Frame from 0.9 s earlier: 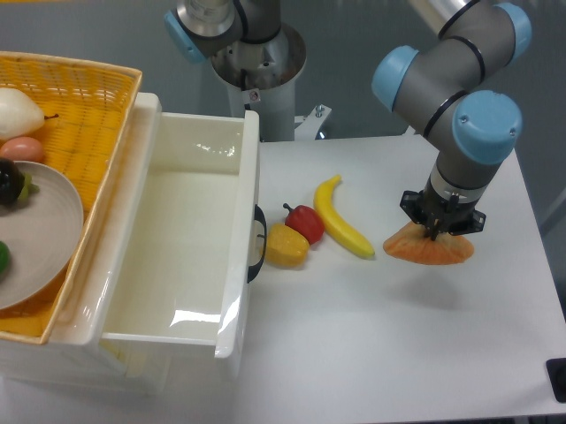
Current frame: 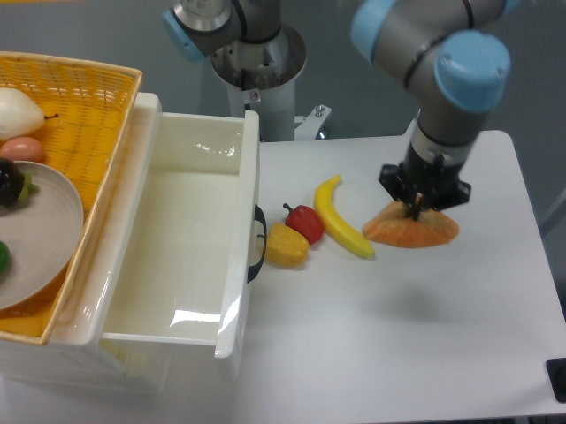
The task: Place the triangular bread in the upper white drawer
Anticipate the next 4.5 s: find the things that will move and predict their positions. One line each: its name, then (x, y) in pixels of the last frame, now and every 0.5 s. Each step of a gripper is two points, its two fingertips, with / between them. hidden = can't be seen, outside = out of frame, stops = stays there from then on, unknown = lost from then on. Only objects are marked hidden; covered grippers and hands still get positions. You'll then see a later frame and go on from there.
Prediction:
triangular orange-brown bread: (410, 226) (373, 206) (324, 189) (234, 199) (208, 217) (213, 244) (215, 256) stops
gripper: (405, 214)/(405, 214) (365, 195)/(365, 195) (313, 171)/(313, 171) (224, 181)/(224, 181) (198, 199)/(196, 197) (203, 215)/(185, 194) (209, 227)/(178, 194) (264, 222)/(211, 193) (350, 210)/(291, 193) (406, 220)/(351, 208)

